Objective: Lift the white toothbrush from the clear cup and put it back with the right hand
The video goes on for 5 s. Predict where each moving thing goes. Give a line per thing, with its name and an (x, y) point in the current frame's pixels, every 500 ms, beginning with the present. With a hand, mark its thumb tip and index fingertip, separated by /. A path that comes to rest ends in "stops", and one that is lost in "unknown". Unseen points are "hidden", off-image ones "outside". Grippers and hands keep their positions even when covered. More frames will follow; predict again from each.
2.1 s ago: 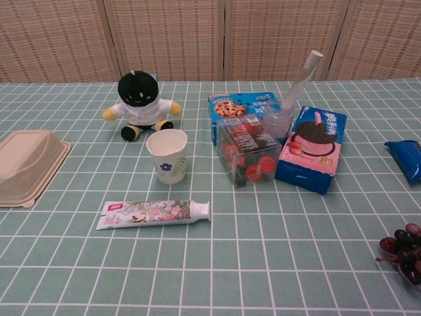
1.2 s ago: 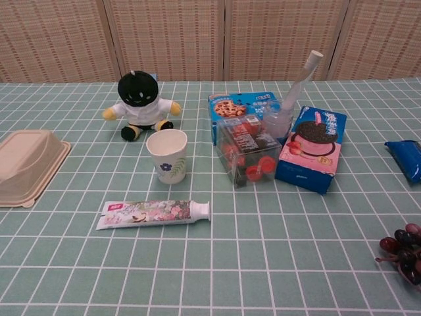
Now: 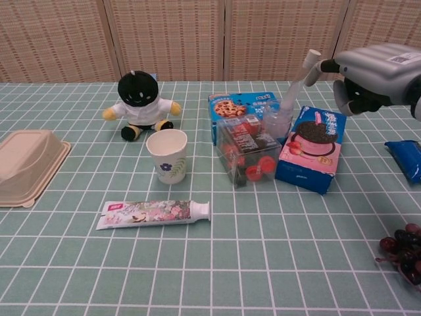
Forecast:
clear tube with white cap (toothbrush): (292, 94) (287, 92) (285, 92) (287, 92) (287, 92) (283, 91) (278, 91) (273, 91) (269, 93) stops
right robot hand: (339, 84)/(307, 84) (329, 78)/(301, 79) (325, 79)/(296, 80) (345, 90)/(315, 89) (336, 94)/(306, 75) (323, 95)/(294, 75) (316, 90)/(286, 70) (305, 86)/(275, 67) (299, 85)/(268, 66) (309, 79)/(276, 58) (317, 90)/(293, 52)

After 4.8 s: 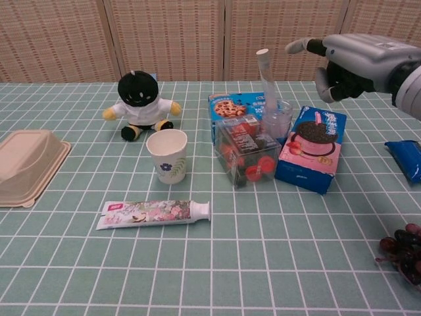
clear tube with white cap (toothbrush): (270, 93) (270, 93) (270, 93) (270, 93) (270, 93) (270, 93) (280, 97) (281, 95) (285, 79) (280, 54) (267, 44)
right robot hand: (320, 71)/(288, 50) (312, 119)/(299, 55) (295, 105)/(290, 59) (277, 100)/(278, 67) (266, 103)/(270, 75) (255, 105)/(262, 85) (262, 93)/(268, 89) (266, 86)/(274, 84) (268, 72)/(278, 69) (261, 36)/(273, 32) (254, 10)/(267, 9)

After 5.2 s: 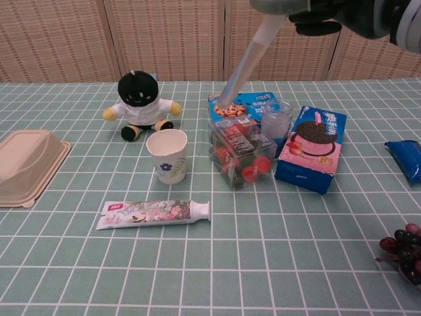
clear tube with white cap (toothbrush): (262, 39) (293, 65) (279, 29) (314, 57) (311, 48) (315, 60) (310, 69) (317, 79) (327, 78) (327, 65) (332, 68)
right robot hand: (251, 0)/(265, 0) (266, 53)/(283, 47) (275, 3)/(292, 2) (289, 45)/(305, 39) (287, 29)/(304, 24) (290, 44)/(307, 38) (285, 53)/(302, 46) (290, 67)/(307, 61) (299, 69)/(316, 63) (301, 45)/(318, 39) (305, 60)/(322, 54)

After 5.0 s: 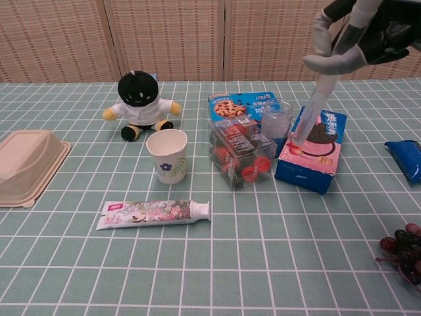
clear tube with white cap (toothbrush): (332, 68) (312, 36) (307, 39) (302, 52) (302, 68) (300, 83) (300, 84) (302, 99) (303, 103) stops
right robot hand: (305, 60)/(322, 54) (297, 9)/(312, 2) (294, 14)/(306, 9) (289, 31)/(301, 27) (289, 51)/(300, 47) (287, 69)/(297, 66) (286, 71)/(296, 68) (296, 78)/(299, 44) (330, 57)/(338, 8) (397, 35)/(406, 0) outside

